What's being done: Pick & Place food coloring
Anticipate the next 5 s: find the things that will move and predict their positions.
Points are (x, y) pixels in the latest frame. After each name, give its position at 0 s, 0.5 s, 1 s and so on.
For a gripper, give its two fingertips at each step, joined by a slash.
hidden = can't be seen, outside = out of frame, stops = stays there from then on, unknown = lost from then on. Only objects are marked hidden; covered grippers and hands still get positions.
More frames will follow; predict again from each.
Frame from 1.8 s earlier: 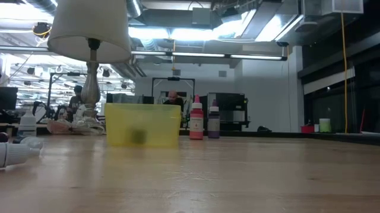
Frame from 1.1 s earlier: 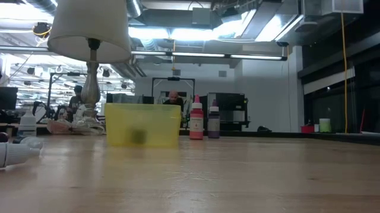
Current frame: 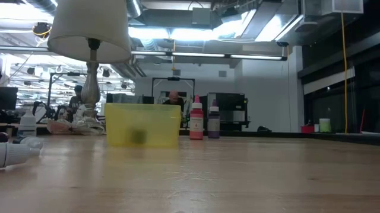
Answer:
red food coloring bottle: hidden hidden hidden hidden (152, 64) (165, 101) (163, 119) (164, 126) (167, 128) stops
robot's left gripper: outside outside outside (148, 16)/(149, 13) (157, 64)/(159, 63) (167, 99)/(169, 98) (168, 113)/(170, 112) (169, 118)/(171, 117) (169, 119)/(173, 118) (171, 107)/(178, 104) (174, 45)/(180, 30)

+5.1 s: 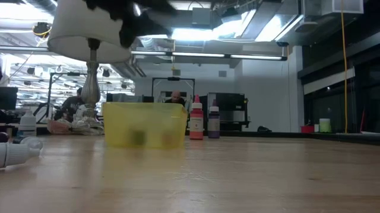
robot's left gripper: (173, 31)/(177, 12) outside outside outside outside outside outside outside stops

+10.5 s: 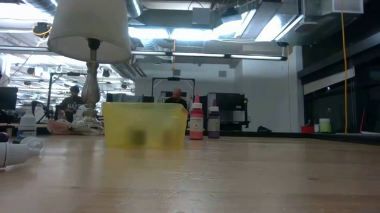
dark green food coloring bottle: hidden (191, 118) (198, 144) (190, 147) stops
robot's left gripper: outside outside outside outside outside (152, 18)/outside (140, 73)/(179, 64) (149, 75)/(189, 66) (133, 73)/(171, 61) (79, 66)/(90, 60) (63, 48)/(41, 40)
robot's right gripper: outside outside outside outside (239, 2)/(255, 14) (287, 21)/(293, 26) (314, 4)/(313, 11) outside outside/(259, 16) (218, 40)/(233, 57) (195, 87)/(216, 101)

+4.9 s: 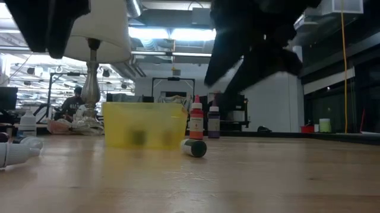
robot's left gripper: (58, 57)/(40, 51) (82, 21)/(64, 8) outside outside outside outside outside outside outside outside outside
robot's right gripper: (204, 75)/(223, 88) (157, 101)/(182, 112) (174, 100)/(204, 108) (169, 123)/(203, 129) (171, 141)/(207, 146) (175, 143)/(210, 148) (193, 140)/(203, 141) outside outside outside outside

